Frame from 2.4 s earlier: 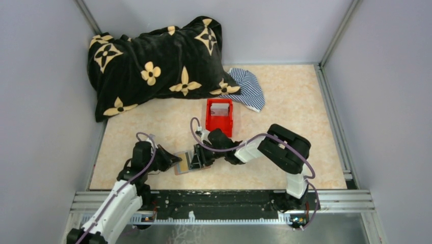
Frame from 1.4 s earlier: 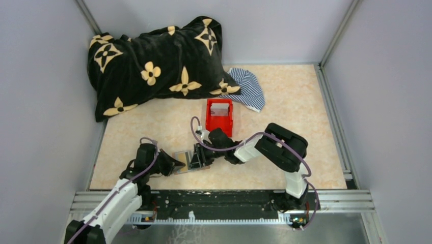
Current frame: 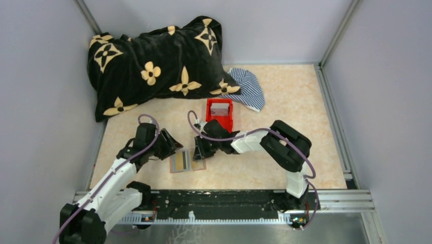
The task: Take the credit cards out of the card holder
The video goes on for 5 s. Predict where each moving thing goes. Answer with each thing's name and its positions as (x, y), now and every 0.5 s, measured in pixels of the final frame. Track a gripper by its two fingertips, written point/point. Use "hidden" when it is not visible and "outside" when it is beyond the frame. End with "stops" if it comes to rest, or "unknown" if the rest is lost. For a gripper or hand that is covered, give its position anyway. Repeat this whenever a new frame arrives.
open card holder: (188, 160) (188, 160) (190, 160) (190, 160) (190, 160) (190, 159) (191, 157) (192, 157) (195, 156) (198, 156) (199, 157)
gold card with black stripe: (180, 161) (181, 161) (182, 161) (182, 161) (182, 161) (183, 161) (185, 159) (185, 158) (188, 157) (190, 157) (193, 157)
robot's left gripper: (175, 151)/(182, 146) (173, 157)/(183, 152) (173, 163)/(184, 159) (175, 155)/(190, 151) (176, 160)/(191, 158) (179, 161)/(189, 159) (180, 158)/(191, 156) (179, 158)/(190, 156) (184, 157)/(194, 155) (186, 156)/(197, 155) (188, 158)/(199, 156)
robot's right gripper: (193, 159)/(195, 159) (197, 157)/(201, 156) (201, 156)/(205, 154) (212, 153)/(217, 151) (215, 155)/(220, 153) (214, 155)/(218, 153) (213, 155)/(218, 153) (216, 153)/(220, 151) (202, 161)/(205, 158) (198, 167)/(201, 165) (198, 164)/(201, 163)

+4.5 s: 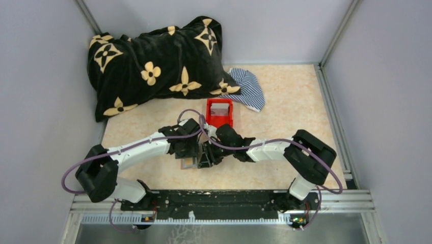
gold card with black stripe: (190, 157) (193, 157) (194, 158) (194, 158) (193, 156) (195, 153) (200, 154) (205, 156) (211, 154) (212, 151) (212, 151)
robot's left gripper: (186, 156)/(197, 155) (188, 158)/(199, 156) (189, 160)/(199, 158) (189, 160)/(199, 158) (186, 156)/(199, 154) (183, 154)/(194, 150) (184, 152)/(194, 148) (191, 130)/(206, 129) (197, 127)/(207, 130) (206, 133)/(209, 141) (208, 141)/(208, 149)
robot's right gripper: (198, 167)/(201, 165) (198, 164)/(201, 163) (197, 164)/(199, 164) (199, 164)/(199, 164) (198, 162)/(198, 162) (199, 159)/(199, 159) (206, 161)/(206, 161) (212, 159)/(212, 159) (219, 159)/(219, 159) (222, 158)/(222, 158) (221, 155)/(221, 155)

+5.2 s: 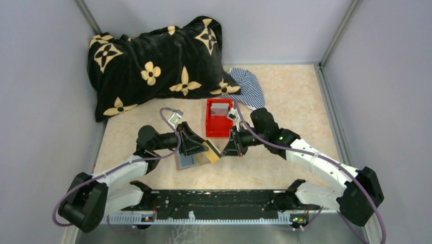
gold card with black stripe: (212, 151) (211, 152) (212, 152) (212, 153) (211, 152) (211, 151) (210, 151) (212, 144) (218, 128) (221, 117) (221, 116)
robot's left gripper: (209, 144)/(208, 148) (209, 146)/(209, 146) (209, 147)/(209, 147) (209, 148)/(209, 148) (209, 146)/(209, 146) (209, 145)/(209, 145) (208, 143)/(208, 143) (208, 140)/(207, 147) (202, 133)/(203, 142) stops
robot's right gripper: (221, 154)/(221, 154) (221, 154)/(221, 154) (219, 149)/(222, 145) (214, 146)/(217, 142) (215, 146)/(217, 143) (213, 147)/(215, 145) (212, 148)/(213, 146) (214, 147)/(214, 147) (220, 118)/(220, 118) (221, 112)/(221, 112) (221, 114)/(221, 114)

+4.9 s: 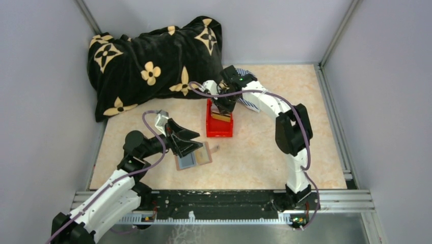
gold card with black stripe: (221, 116) (220, 113) (221, 115) (220, 113) (220, 112) (218, 110) hidden hidden (221, 98) stops
red plastic bin: (219, 118) (220, 118) (221, 119) (221, 118) (220, 117) (219, 113) (218, 109) (220, 105) (223, 103) stops
robot's right gripper: (221, 114)/(221, 114) (219, 112)/(219, 112) (220, 114)/(220, 114) (220, 111)/(220, 111) (219, 111)/(219, 111) (219, 114)/(220, 107) (218, 109)/(219, 104) (218, 103)/(219, 98) (219, 89)/(221, 85) (222, 83)/(224, 80) (227, 82)/(229, 81)

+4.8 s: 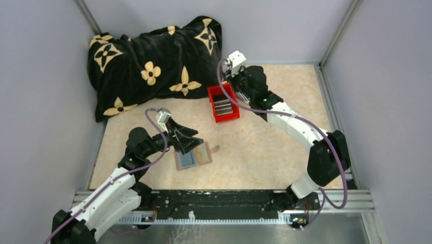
gold card with black stripe: (221, 101) (221, 102) (221, 102) hidden hidden (223, 118) stops
red plastic bin: (223, 103) (223, 103) (223, 104) (224, 115) (224, 119) stops
robot's left gripper: (198, 132)/(203, 139) (196, 130)/(202, 137) (194, 130)/(201, 137) (194, 130)/(201, 136) (194, 130)/(201, 136) (194, 130)/(201, 135) (193, 130)/(201, 136) (184, 132)/(195, 130) (174, 143)/(186, 135) (186, 142)/(194, 138) (194, 152)/(201, 149)
robot's right gripper: (227, 77)/(231, 75) (224, 103)/(226, 102) (225, 112)/(227, 111) (222, 124)/(224, 123) (222, 130)/(224, 128) (223, 123)/(225, 121) (223, 116)/(225, 115) (197, 131)/(207, 121) (198, 159)/(206, 151) (208, 150)/(211, 147) (210, 152)/(210, 152)

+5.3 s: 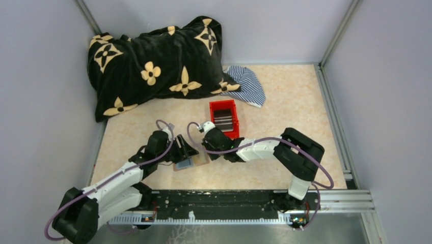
robot's left gripper: (191, 155)/(198, 152) (181, 159)/(188, 154) (181, 160)/(187, 156) (182, 160)/(188, 156) (181, 160)/(187, 156) (182, 160)/(187, 156) (183, 160)/(188, 156) (182, 160)/(187, 156) (181, 160)/(187, 156) (179, 157)/(185, 153) (178, 141)/(185, 138)
robot's right gripper: (208, 152)/(208, 152) (208, 153)/(208, 153) (208, 153)/(208, 153) (201, 151)/(207, 146) (196, 158)/(203, 154) (197, 156)/(203, 153) (195, 161)/(198, 159) (192, 164)/(192, 164) (185, 161)/(186, 161) (183, 161)/(184, 161) (176, 149)/(176, 148)

